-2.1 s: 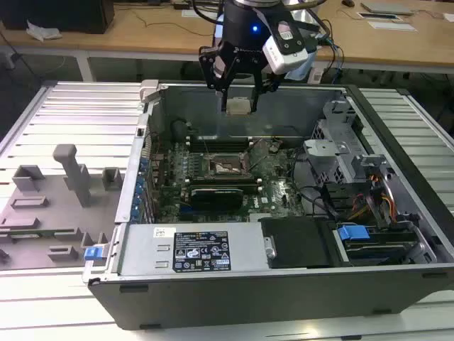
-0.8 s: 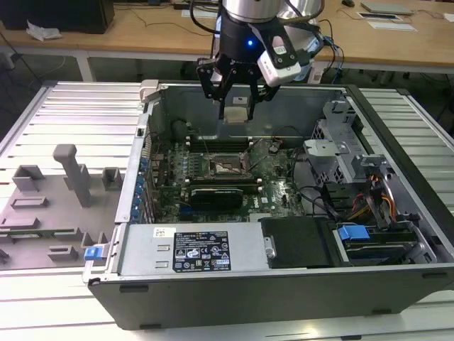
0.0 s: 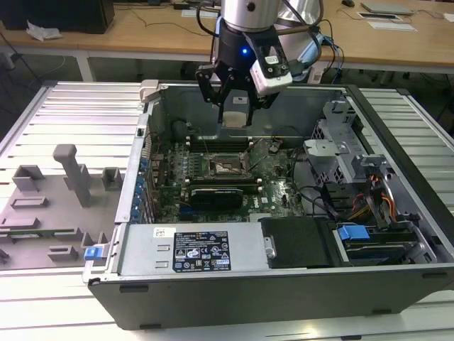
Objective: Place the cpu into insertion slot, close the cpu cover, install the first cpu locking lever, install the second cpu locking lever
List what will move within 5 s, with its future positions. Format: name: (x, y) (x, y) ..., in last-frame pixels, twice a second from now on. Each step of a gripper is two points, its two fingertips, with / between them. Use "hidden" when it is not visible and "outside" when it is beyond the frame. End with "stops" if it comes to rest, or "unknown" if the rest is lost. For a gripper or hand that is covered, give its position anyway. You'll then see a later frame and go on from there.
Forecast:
square silver CPU: (234, 119) (235, 121) (235, 122) (236, 124) (237, 125) (237, 126) (237, 127) (237, 129) stops
gripper: (247, 123)/(223, 120) (248, 125)/(224, 120) (248, 127)/(225, 121) (249, 129)/(227, 122) (249, 131)/(228, 122) (249, 133)/(230, 122) (249, 135)/(232, 123) (249, 136)/(233, 123) (248, 138)/(235, 124) stops

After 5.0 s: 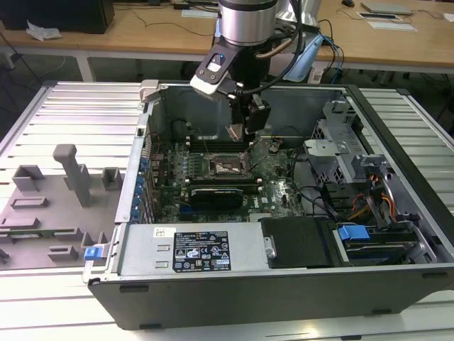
square silver CPU: (238, 131) (239, 132) (239, 134) (237, 138) (235, 142) (233, 146) (232, 149) (231, 153) (230, 157) stops
gripper: (247, 140)/(238, 125) (247, 141)/(239, 126) (245, 144)/(241, 128) (243, 147)/(239, 131) (240, 151)/(236, 136) (238, 155)/(235, 139) (236, 158)/(233, 143) (233, 161)/(231, 146) (232, 165)/(230, 150) stops

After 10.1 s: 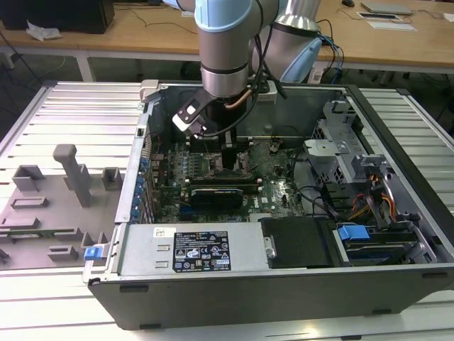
gripper: (228, 169)/(226, 151) (228, 168)/(226, 151) (228, 165)/(227, 156) (227, 160)/(227, 160) (227, 160)/(227, 160) (228, 157)/(228, 157) (228, 152)/(228, 151) (229, 143)/(229, 143) (229, 141)/(229, 141) (224, 141)/(224, 141) (231, 141)/(231, 141)

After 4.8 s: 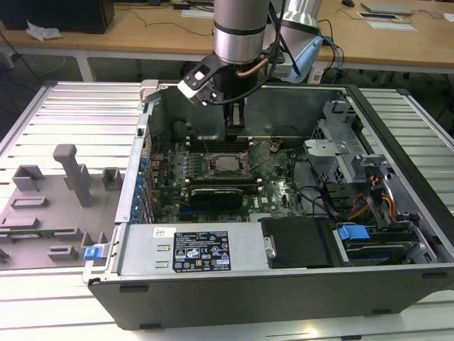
gripper: (229, 141)/(229, 141) (231, 140)/(231, 140) (231, 140)/(231, 140) (231, 140)/(231, 140) (231, 139)/(231, 139) (234, 139)/(233, 139) (235, 139)/(235, 139) (236, 139)/(236, 139) (236, 139)/(236, 139) stops

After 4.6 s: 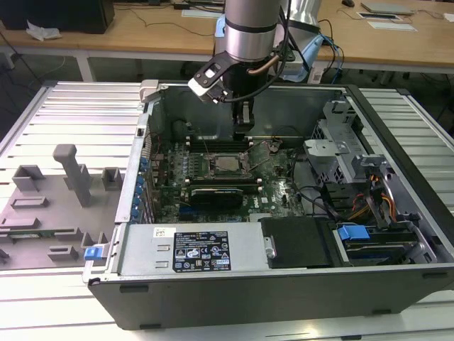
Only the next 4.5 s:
gripper: (238, 139)/(238, 139) (240, 139)/(240, 139) (244, 140)/(244, 139) (249, 140)/(249, 139) (254, 140)/(254, 139) (260, 140)/(260, 140) (266, 140)/(266, 140) (275, 140)/(275, 140) (279, 140)/(279, 140) (279, 141)/(279, 141)

